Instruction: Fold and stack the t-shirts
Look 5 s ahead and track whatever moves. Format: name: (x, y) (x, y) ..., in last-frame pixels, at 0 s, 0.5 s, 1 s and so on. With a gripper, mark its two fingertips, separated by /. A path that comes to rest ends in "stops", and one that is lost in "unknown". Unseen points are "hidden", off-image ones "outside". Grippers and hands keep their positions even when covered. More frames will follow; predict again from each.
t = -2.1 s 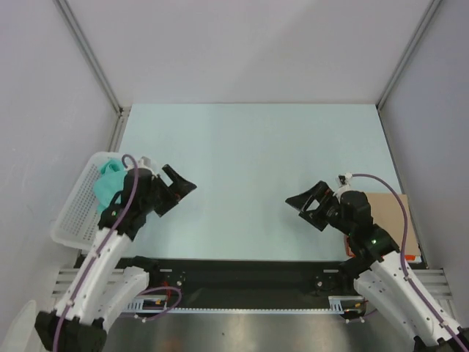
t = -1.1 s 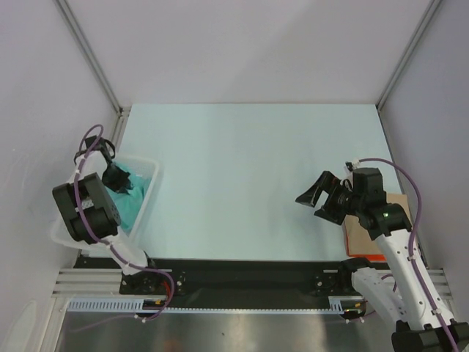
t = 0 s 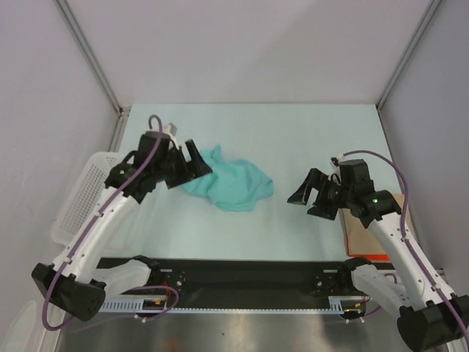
teal t-shirt: (227, 181) (227, 181) (227, 181) (227, 181) (223, 180) (210, 176) (246, 178) (259, 174) stops
robot's left gripper: (191, 178)/(210, 170) (197, 212)/(215, 207) (210, 167)/(231, 167) (215, 173)/(224, 173) (210, 168)/(210, 168) (172, 153)/(172, 153) (235, 122)/(242, 121) (206, 169)/(216, 169) (196, 209)/(206, 208) (199, 212)/(210, 210) (200, 211)/(210, 209)
robot's right gripper: (288, 200)/(307, 211) (265, 190)/(279, 196) (261, 170)/(272, 173) (263, 178)/(270, 180) (268, 176)/(268, 176) (265, 152)/(265, 152) (307, 141)/(307, 141) (300, 158)/(313, 162) (267, 218)/(273, 220) (258, 223)/(268, 229) (251, 228)/(257, 233)

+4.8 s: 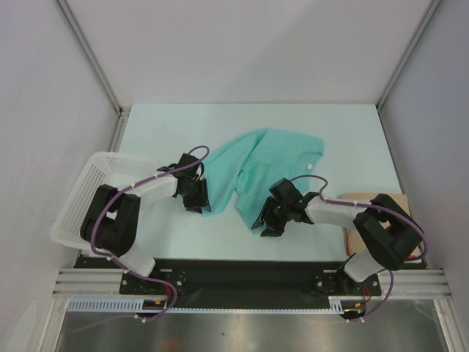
teal t-shirt: (259, 174) (261, 173) (262, 169) (265, 169) (262, 174) (259, 181) (258, 183) (258, 183) (268, 169) stops
robot's left gripper: (202, 211)/(210, 210) (196, 213)/(210, 210) (209, 211)/(209, 211) (194, 189)/(194, 189) (195, 202)/(195, 202) (192, 223)/(201, 219) (195, 239)/(205, 235) (201, 237)/(204, 236) (202, 182)/(202, 182) (172, 113)/(172, 113) (120, 138)/(120, 138)
robot's right gripper: (252, 228)/(261, 234) (265, 225)/(265, 225) (286, 209)/(286, 209) (332, 175)/(332, 175) (340, 170)/(340, 170) (336, 178)/(336, 178) (334, 181)/(334, 181) (333, 182)/(333, 182) (337, 157)/(337, 157) (376, 100)/(376, 100) (428, 143)/(428, 143)

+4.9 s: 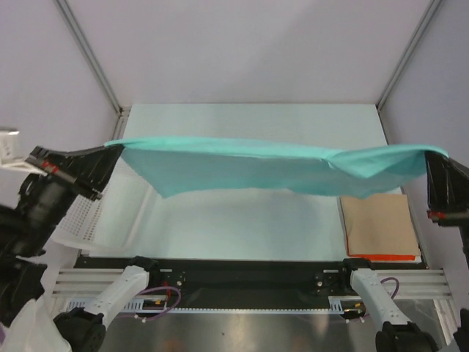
teal t-shirt: (273, 166) (265, 173) (257, 179) (256, 180) (255, 187) (255, 190) stops
robot's left gripper: (123, 138)/(123, 138) (191, 125)/(191, 125) (197, 122)/(197, 122) (196, 124)/(196, 124) (189, 143)/(189, 143) (186, 145)/(186, 145) (187, 156)/(187, 156) (186, 151)/(186, 151) (180, 158)/(187, 154) (192, 152)/(196, 150) (198, 154)/(201, 153)
robot's right gripper: (430, 141)/(430, 141) (345, 111)/(345, 111) (319, 118)/(319, 118) (315, 125)/(315, 125) (322, 151)/(322, 151) (316, 176)/(316, 176) (320, 176)/(320, 176) (320, 177)/(320, 177) (318, 183)/(322, 188) (323, 163)/(332, 171) (319, 158)/(327, 166)

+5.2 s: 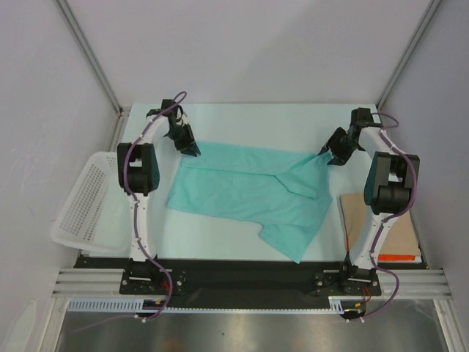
robot's left gripper: (197, 155)/(200, 154) (196, 156)/(198, 154) (194, 156)/(196, 155) (189, 164)/(193, 162) (191, 164)/(193, 163) (183, 159)/(190, 155) (183, 167)/(190, 163) (179, 169)/(186, 166) (183, 166)/(183, 166) stops
robot's right gripper: (320, 155)/(328, 163) (321, 161)/(323, 163) (327, 167)/(329, 169) (292, 162)/(300, 163) (277, 184)/(285, 184) (281, 186)/(292, 185) (310, 172)/(320, 178) (312, 170)/(321, 177) (315, 170)/(324, 178) (308, 189)/(314, 194) (308, 189)/(314, 195)

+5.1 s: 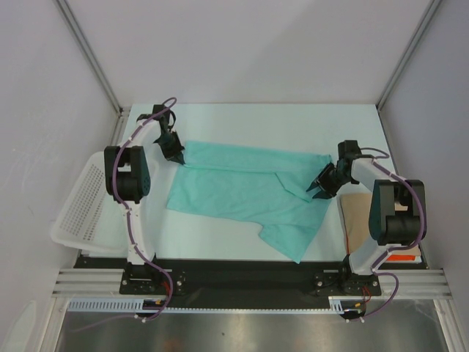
teal t-shirt: (254, 192) (254, 192) (254, 192) (254, 192) (254, 191) (254, 186) (254, 181) (254, 184) (254, 186) stops
robot's left gripper: (184, 163)/(184, 163) (184, 163)/(184, 163) (183, 161)/(183, 161) (183, 161)/(183, 161) (187, 151)/(187, 151) (192, 126)/(192, 126) (191, 122)/(191, 122) (192, 119)/(192, 119) (188, 140)/(188, 140) (185, 153)/(185, 153) (185, 160)/(185, 160)
robot's right gripper: (308, 191)/(313, 196) (306, 197)/(311, 201) (306, 196)/(309, 200) (306, 196)/(308, 198) (314, 173)/(314, 173) (325, 144)/(325, 144) (325, 130)/(325, 130) (324, 119)/(324, 119) (317, 147)/(317, 147) (317, 162)/(317, 162) (317, 169)/(317, 169)

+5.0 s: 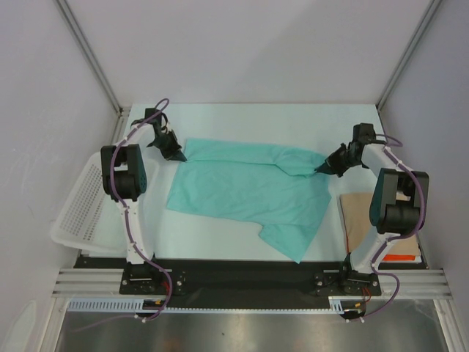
robot's left gripper: (185, 160)/(185, 160) (182, 159)/(182, 159) (182, 159)/(182, 159) (182, 160)/(182, 160) (182, 160)/(182, 160) (182, 159)/(182, 159) (178, 159)/(181, 157) (195, 149)/(197, 148) (192, 157)/(193, 156) (192, 158)/(194, 157) (195, 164)/(197, 163)
robot's right gripper: (317, 170)/(317, 170) (318, 175)/(318, 175) (318, 178)/(318, 178) (316, 185)/(316, 185) (320, 161)/(324, 167) (320, 161)/(324, 166) (322, 160)/(327, 164) (326, 161)/(326, 161) (327, 157)/(334, 161) (298, 177)/(312, 181) (293, 185)/(308, 189)

